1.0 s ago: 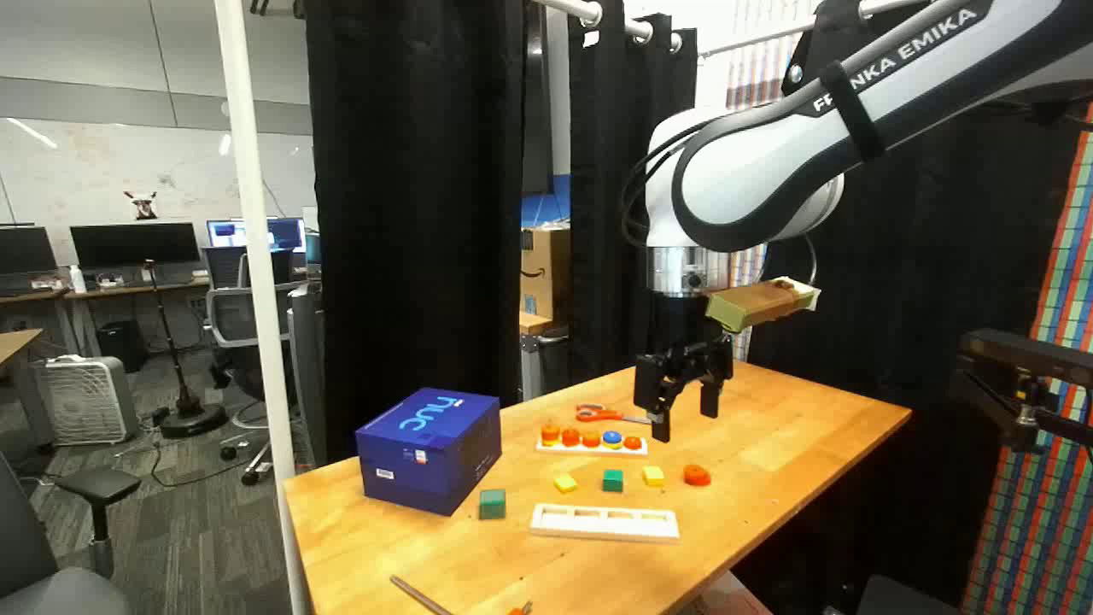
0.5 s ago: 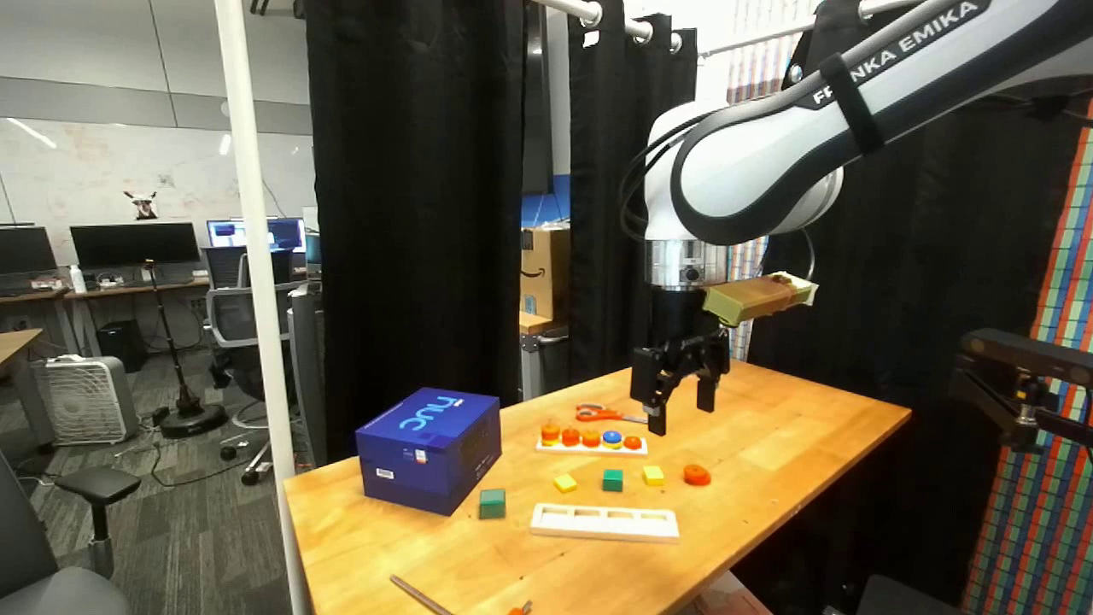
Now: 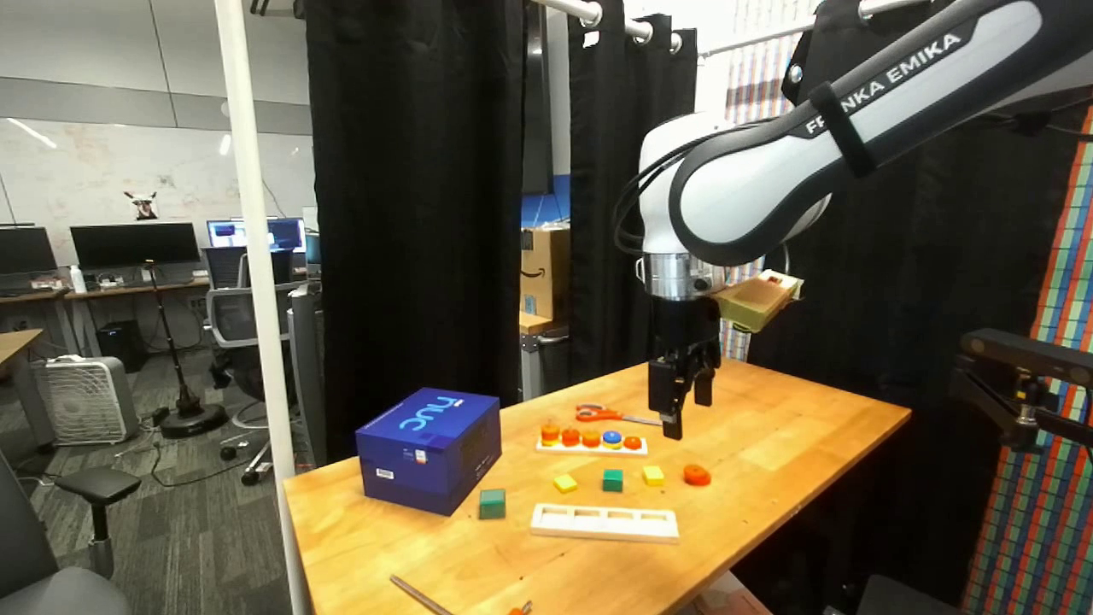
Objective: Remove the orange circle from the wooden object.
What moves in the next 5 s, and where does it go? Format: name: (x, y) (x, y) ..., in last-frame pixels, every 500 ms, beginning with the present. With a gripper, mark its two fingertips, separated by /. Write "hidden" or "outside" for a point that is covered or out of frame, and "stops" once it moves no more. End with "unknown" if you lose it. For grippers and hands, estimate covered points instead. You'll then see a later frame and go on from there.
gripper: (702, 405)/(674, 436) (669, 405)/(666, 443) (653, 411)/(663, 447) (644, 419)/(656, 451) (633, 414)/(645, 442) (629, 417)/(641, 443) (627, 421)/(639, 444) (629, 429)/(641, 452) (628, 428)/(641, 450) stops

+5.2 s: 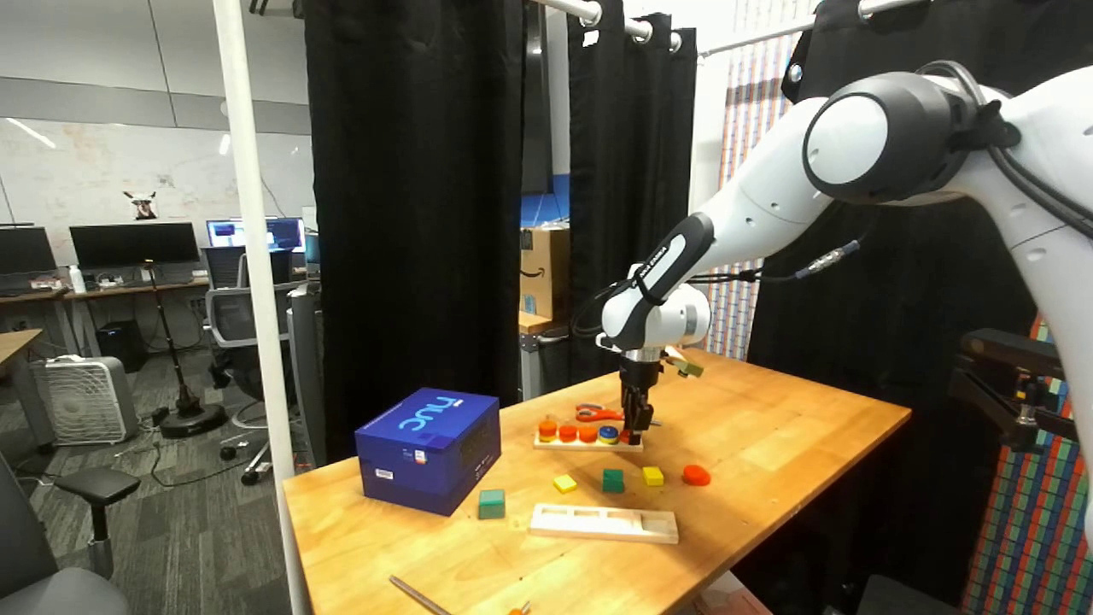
orange circle: (630, 436) (630, 424) (651, 433) (673, 442) (690, 449) stops
gripper: (630, 432)/(635, 442) (631, 421)/(636, 431) (662, 425)/(668, 435) (687, 440)/(691, 451) (694, 443)/(698, 454) (699, 432)/(705, 453) (742, 415)/(734, 432) (788, 391)/(764, 401) (808, 368)/(788, 379) (842, 363)/(811, 376) (864, 368)/(833, 386)

